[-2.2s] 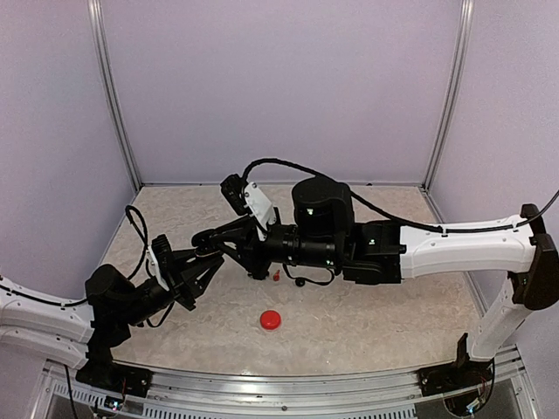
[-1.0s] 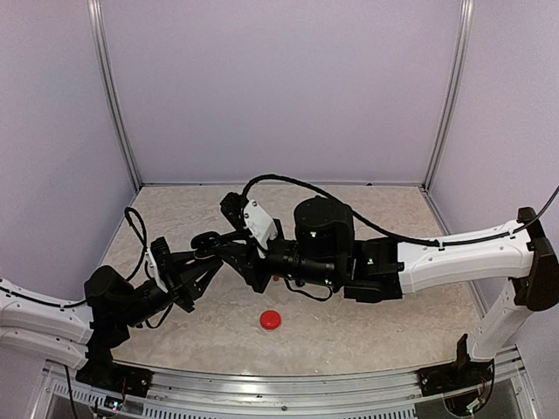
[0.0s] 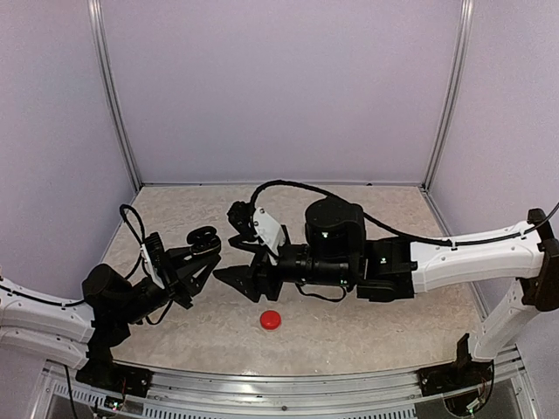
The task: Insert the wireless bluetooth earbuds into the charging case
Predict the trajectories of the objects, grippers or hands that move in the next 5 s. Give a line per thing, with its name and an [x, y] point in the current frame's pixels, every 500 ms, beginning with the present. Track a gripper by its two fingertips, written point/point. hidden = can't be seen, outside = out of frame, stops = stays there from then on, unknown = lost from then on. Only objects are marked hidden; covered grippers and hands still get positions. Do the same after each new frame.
black earbud charging case with gold trim: [204, 241] [208, 245] [210, 247] [205, 242] [197, 239] [187, 237] [181, 237] stops
black stemmed earbud: hidden [253, 275] [253, 275] [253, 275] [253, 275] [253, 275] [253, 275] [253, 275] [253, 275] [252, 280] [284, 302]
robot's left gripper: [212, 246]/[217, 255] [216, 252]/[220, 262] [219, 253]/[223, 263] [218, 251]/[222, 261] [193, 241]/[198, 248] stops
robot's right gripper: [215, 274]/[230, 244] [232, 249]/[238, 234] [223, 252]/[225, 245] [220, 252]/[223, 245] [261, 231]/[270, 216] [261, 259]/[267, 247] [252, 268]/[257, 255] [254, 278]/[258, 267] [255, 278]/[257, 273] [254, 282]/[255, 278] [286, 305]/[287, 301]

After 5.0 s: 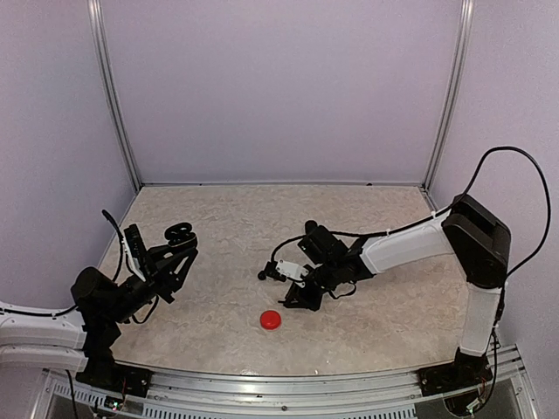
black earbud charging case with gold trim: [181, 237] [183, 237] [184, 238] [187, 239] [204, 256] [218, 277] [229, 280] [233, 281] [234, 280] stops
black stemmed earbud: [284, 302] [289, 306] [291, 307] [288, 305] [270, 272] [256, 282] [247, 281] hidden hidden hidden hidden
robot's left gripper: [190, 242]/[194, 249] [192, 244]/[196, 250] [192, 244]/[196, 250] [194, 244]/[199, 251] [211, 261]/[215, 270] [225, 282]/[227, 293] [234, 283]/[237, 294] [235, 280]/[240, 291] [237, 280]/[241, 291] [235, 274]/[241, 284] [236, 275]/[242, 285]
robot's right gripper: [286, 305]/[287, 301] [293, 312]/[298, 301] [292, 313]/[295, 304] [293, 311]/[294, 306] [274, 274]/[275, 268] [261, 283]/[261, 275] [247, 283]/[249, 275] [241, 290]/[243, 283] [236, 287]/[239, 281] [237, 285]/[241, 279] [236, 281]/[240, 275]

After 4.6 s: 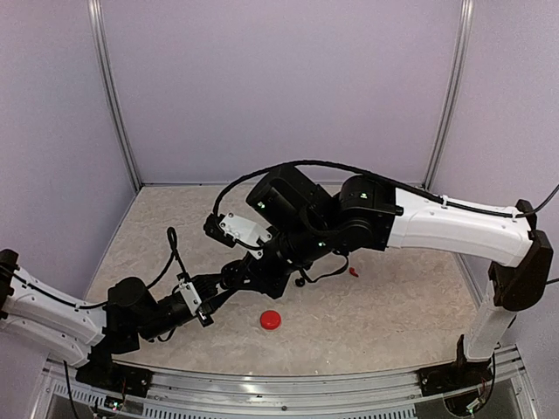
black earbud charging case with gold trim: [233, 275] [234, 276] [234, 277] [235, 277] [234, 275] [234, 272] [228, 267] [214, 256] [213, 258] [223, 265] [227, 265]
robot's left gripper: [235, 274]/[241, 284] [236, 275]/[242, 285] [237, 275]/[243, 286] [239, 276]/[245, 287] [239, 275]/[245, 285] [240, 274]/[245, 285] [232, 263]/[237, 274] [220, 256]/[223, 266] [224, 266]/[225, 276] [234, 274]/[234, 284] [234, 270]/[234, 279]
robot's right gripper: [236, 283]/[240, 277] [235, 281]/[238, 276] [234, 281]/[238, 275] [231, 282]/[238, 272] [226, 284]/[237, 269] [231, 272]/[240, 255] [241, 260]/[250, 237] [259, 262]/[270, 231] [260, 266]/[270, 230] [229, 278]/[233, 239] [230, 293]/[227, 260]

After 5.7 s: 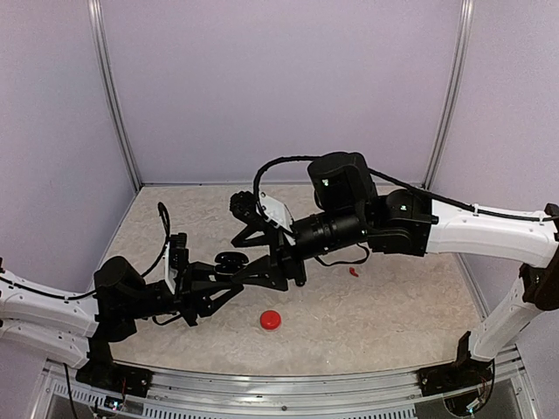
black earbud charging case with gold trim: [231, 265] [223, 240] [217, 224] stops
robot's left gripper: [241, 275]/[241, 284] [237, 264]/[238, 272] [203, 206]/[208, 206] [199, 210]/[204, 207] [215, 224]/[220, 222] [213, 232]/[223, 226] [194, 229]/[218, 218] [173, 207]/[203, 199] [159, 199]/[188, 190] [157, 202]/[186, 195] [159, 203]/[189, 197]
robot's right gripper: [233, 279]/[234, 245] [239, 296]/[232, 263] [264, 256]/[282, 213] [292, 236]/[319, 205] [302, 237]/[328, 209] [308, 230]/[332, 206] [308, 214]/[332, 196] [306, 218]/[330, 206] [303, 228]/[324, 218] [304, 235]/[321, 227] [309, 234]/[318, 229]

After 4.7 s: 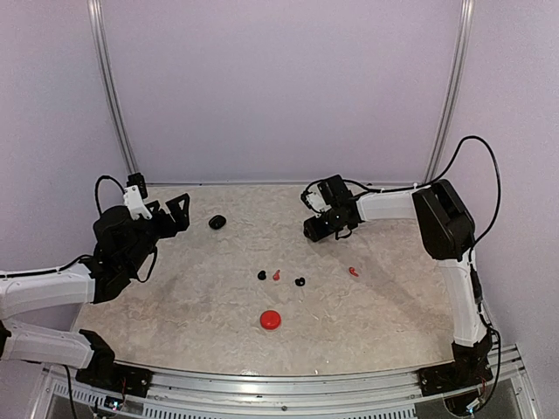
black oval charging case: [311, 229] [309, 229] [291, 225] [280, 242] [279, 273] [279, 302] [281, 314] [282, 315] [278, 281] [282, 272] [284, 271]
robot's left gripper: [157, 203]/[187, 196] [166, 203]/[194, 201] [197, 211]/[216, 216] [222, 228]/[235, 252] [234, 257]/[241, 312] [266, 288]/[266, 329] [271, 306]/[271, 319] [272, 306]/[271, 320] [264, 270]/[266, 281] [271, 267]/[274, 276] [273, 268]/[275, 277]
robot's right gripper: [307, 234]/[320, 228] [310, 240]/[319, 235] [298, 217]/[304, 208] [285, 240]/[287, 225] [298, 285]/[287, 271] [294, 314]/[280, 303] [296, 325]/[281, 315] [299, 328]/[273, 307] [296, 299]/[289, 267] [283, 290]/[283, 265] [282, 281]/[283, 271]

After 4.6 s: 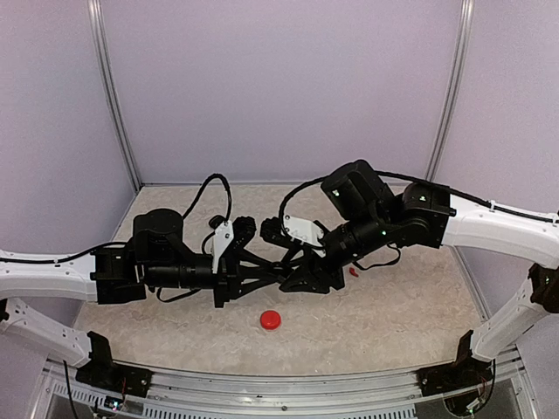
black oval charging case: [284, 271] [282, 270] [271, 249] [259, 225] [254, 236] [249, 241] [260, 256] [275, 276] [283, 289] stops
robot's left gripper: [273, 268]/[275, 277] [272, 268]/[275, 277] [237, 239]/[246, 269] [258, 243]/[264, 271] [261, 245]/[266, 269] [258, 249]/[259, 259] [248, 257]/[251, 268] [273, 285]/[274, 295] [280, 295]/[280, 305] [281, 296]/[281, 306] [273, 283]/[275, 306]
robot's right gripper: [282, 289]/[282, 267] [281, 281]/[282, 270] [271, 245]/[273, 234] [260, 228]/[260, 217] [255, 245]/[253, 233] [254, 251]/[252, 235] [280, 277]/[277, 249] [289, 294]/[286, 271] [289, 302]/[286, 283] [288, 302]/[286, 289] [288, 299]/[287, 289]

